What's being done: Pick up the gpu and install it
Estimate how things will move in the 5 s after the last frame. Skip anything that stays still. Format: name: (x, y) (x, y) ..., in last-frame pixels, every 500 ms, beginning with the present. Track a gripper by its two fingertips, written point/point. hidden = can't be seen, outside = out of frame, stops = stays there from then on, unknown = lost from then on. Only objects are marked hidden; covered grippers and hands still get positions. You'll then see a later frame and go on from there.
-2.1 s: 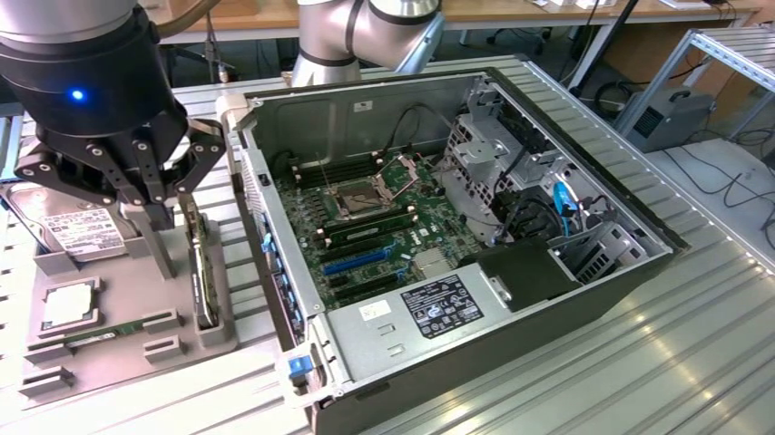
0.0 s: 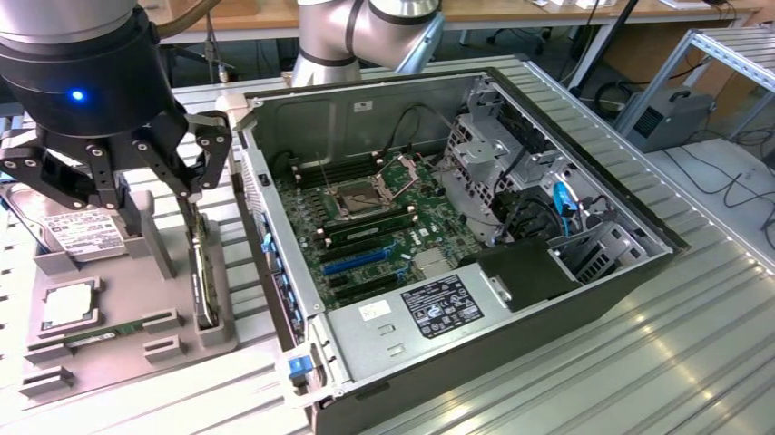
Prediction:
gripper: (189, 217)/(139, 225) (189, 217)/(139, 225) (189, 218)/(140, 227) (190, 219)/(140, 228) (190, 220)/(141, 229) (190, 221)/(141, 230) (191, 222)/(142, 231) (191, 223)/(142, 232) (192, 225)/(143, 233) (192, 226)/(144, 235) (194, 231)/(147, 240)

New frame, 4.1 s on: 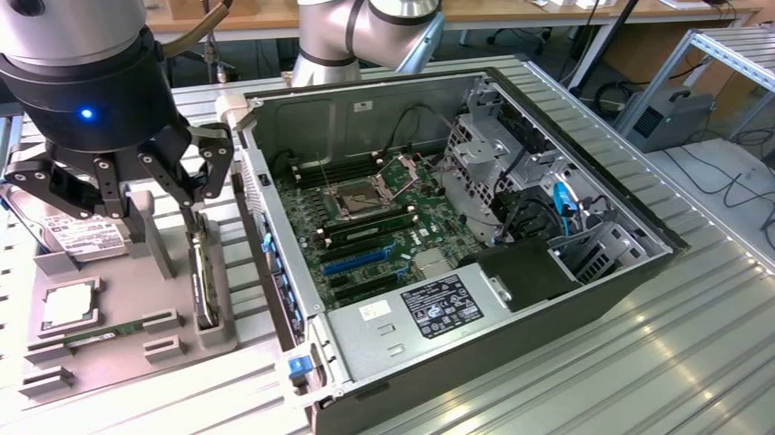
gripper: (192, 225)/(143, 233) (193, 227)/(144, 236) (194, 232)/(147, 240) (194, 233)/(147, 241) (195, 233)/(148, 242) (195, 235)/(148, 243) (198, 244)/(153, 253) (200, 250)/(156, 259) (201, 252)/(157, 261) (203, 258)/(160, 267) (203, 258)/(160, 267)

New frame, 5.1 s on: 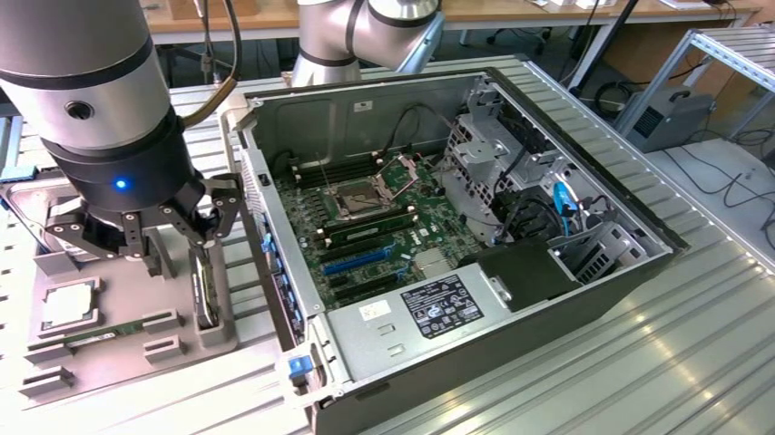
gripper: (203, 258)/(160, 267) (204, 259)/(160, 268) (205, 253)/(163, 261) (204, 244)/(163, 252) (203, 240)/(163, 248) (203, 236)/(162, 244) (202, 232)/(162, 239) stops

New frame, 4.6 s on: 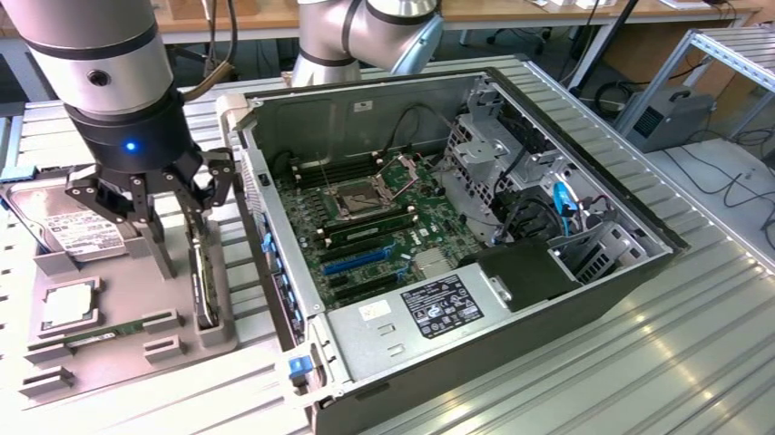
gripper: (202, 228)/(163, 236) (204, 230)/(165, 237) (205, 232)/(167, 239) (206, 233)/(168, 241) (207, 235)/(169, 242) (208, 238)/(170, 246) (209, 242)/(171, 250) (210, 246)/(173, 254) (213, 248)/(176, 256) stops

